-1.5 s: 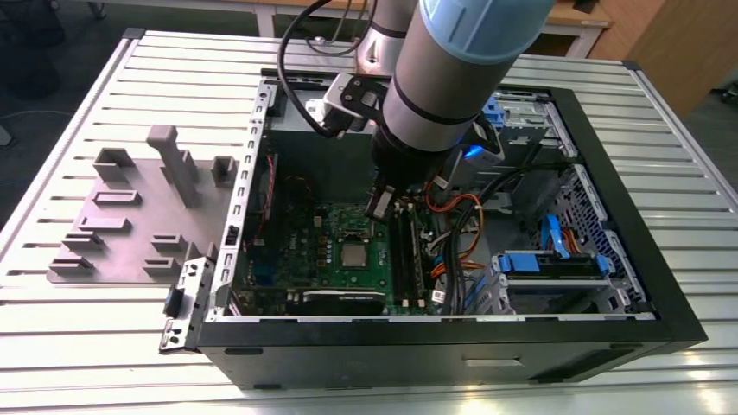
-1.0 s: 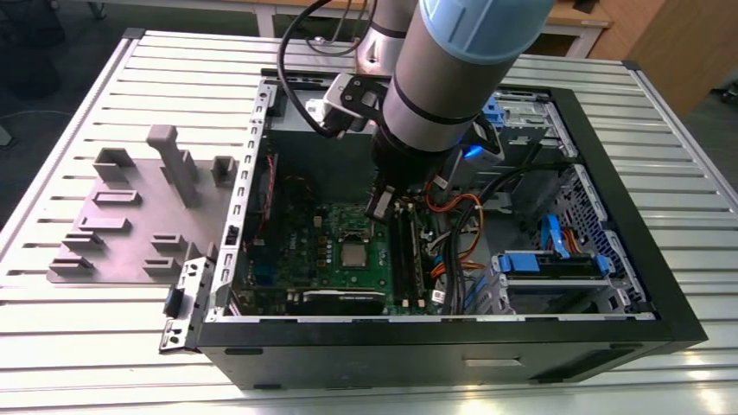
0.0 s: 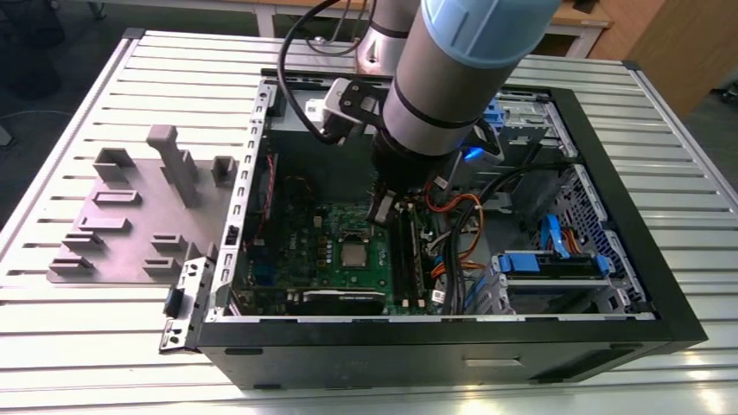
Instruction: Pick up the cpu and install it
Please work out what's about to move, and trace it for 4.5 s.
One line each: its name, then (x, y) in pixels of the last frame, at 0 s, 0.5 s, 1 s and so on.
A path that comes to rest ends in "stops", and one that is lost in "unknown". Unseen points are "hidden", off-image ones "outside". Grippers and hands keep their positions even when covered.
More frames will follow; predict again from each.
metal CPU socket load plate: (354, 233) (354, 234) (354, 234) (354, 235) (354, 236) (354, 255) stops

